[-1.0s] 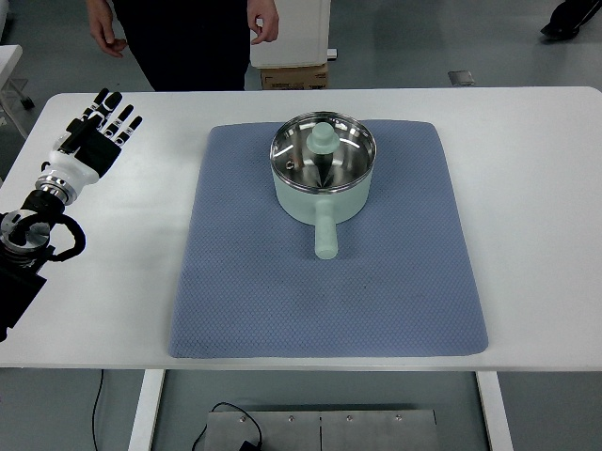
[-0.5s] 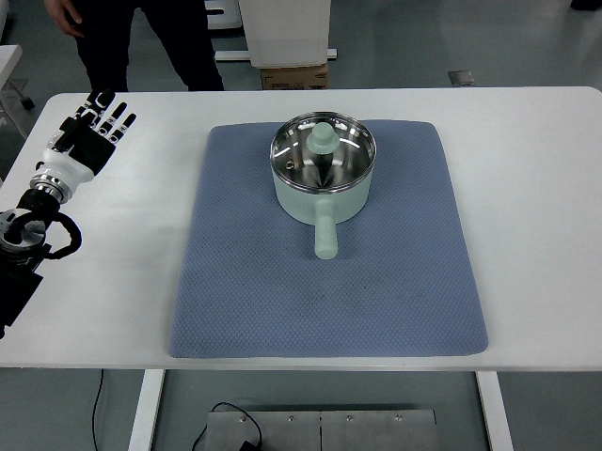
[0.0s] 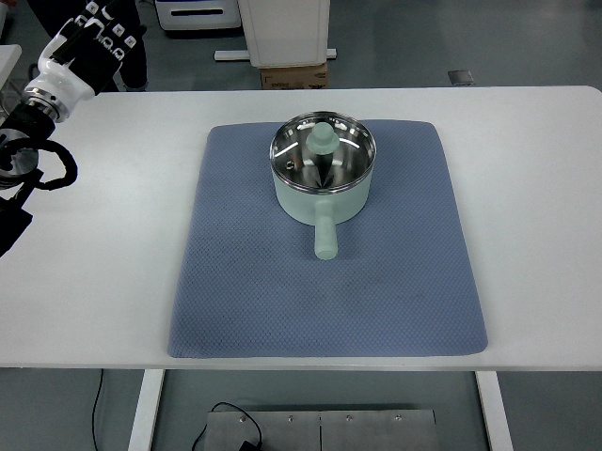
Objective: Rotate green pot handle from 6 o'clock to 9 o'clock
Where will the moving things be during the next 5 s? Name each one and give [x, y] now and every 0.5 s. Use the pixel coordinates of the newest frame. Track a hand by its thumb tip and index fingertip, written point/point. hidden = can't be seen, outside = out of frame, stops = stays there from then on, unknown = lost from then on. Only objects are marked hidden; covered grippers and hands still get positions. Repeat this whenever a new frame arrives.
green pot with lid: [323, 175] [323, 175] [323, 175] [323, 175] [323, 175] [321, 174] [318, 173] [314, 171] [312, 169] stops
left robot hand: [115, 3]/[102, 0] [288, 5]/[271, 2] [370, 174]/[407, 118] [376, 265]/[433, 197] [344, 285]/[399, 226] [320, 284]/[374, 228] [303, 274]/[356, 218] [284, 266]/[336, 212] [263, 260]/[315, 207] [235, 248]/[284, 195] [214, 222]/[256, 168]

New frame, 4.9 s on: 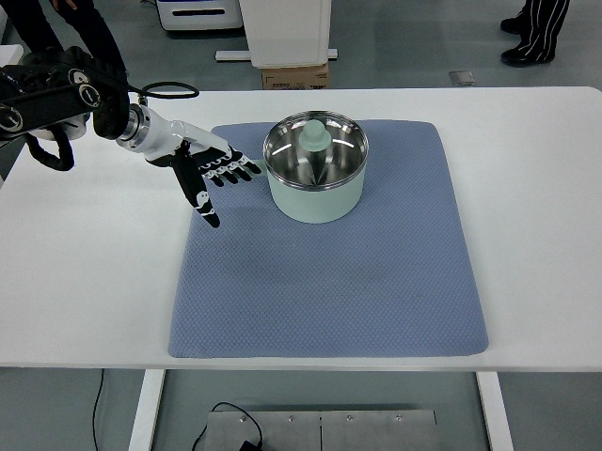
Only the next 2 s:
left robot hand: [216, 225]/[260, 172] [205, 210]/[245, 155] [194, 182]/[228, 131] [171, 118]/[195, 95] [148, 54]/[162, 59]

